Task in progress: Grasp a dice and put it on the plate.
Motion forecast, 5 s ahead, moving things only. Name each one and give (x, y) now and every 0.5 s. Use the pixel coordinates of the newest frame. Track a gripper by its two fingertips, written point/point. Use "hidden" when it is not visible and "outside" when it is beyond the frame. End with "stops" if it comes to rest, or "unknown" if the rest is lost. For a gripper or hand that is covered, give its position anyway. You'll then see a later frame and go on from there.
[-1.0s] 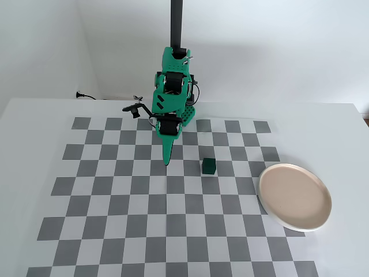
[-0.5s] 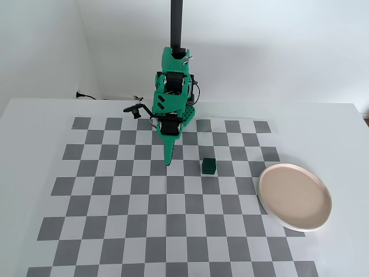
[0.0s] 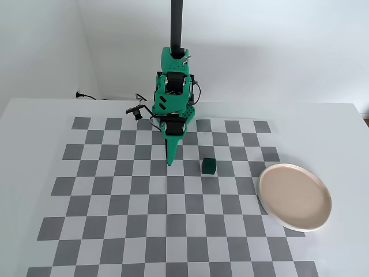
dark green cube: (209, 166) (209, 166) (209, 166) (209, 166) (209, 166) (209, 166) (208, 166) (207, 166) (206, 166) (223, 161) (253, 165)
gripper: (169, 166)/(169, 166) (169, 165)/(169, 165) (181, 165)/(183, 165) (197, 161)/(211, 154) (201, 163)/(221, 154) (200, 169)/(222, 161) (199, 172)/(219, 164) (201, 176)/(210, 172) (201, 176)/(210, 172) (219, 172)/(228, 167) (250, 177)/(258, 171)

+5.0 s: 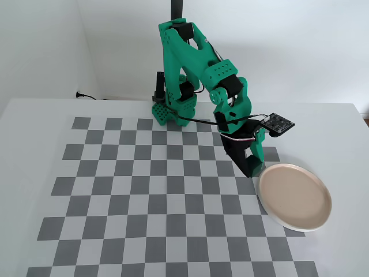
dark green cube: (253, 165) (275, 181) (290, 191) stops
gripper: (250, 177)/(258, 171) (281, 191)/(287, 183) (286, 201)/(292, 193) (285, 198)/(295, 187) (290, 176)/(300, 166) (252, 148)/(260, 143) (203, 149)/(204, 149) (179, 166)/(179, 166) (168, 168)/(168, 168) stops

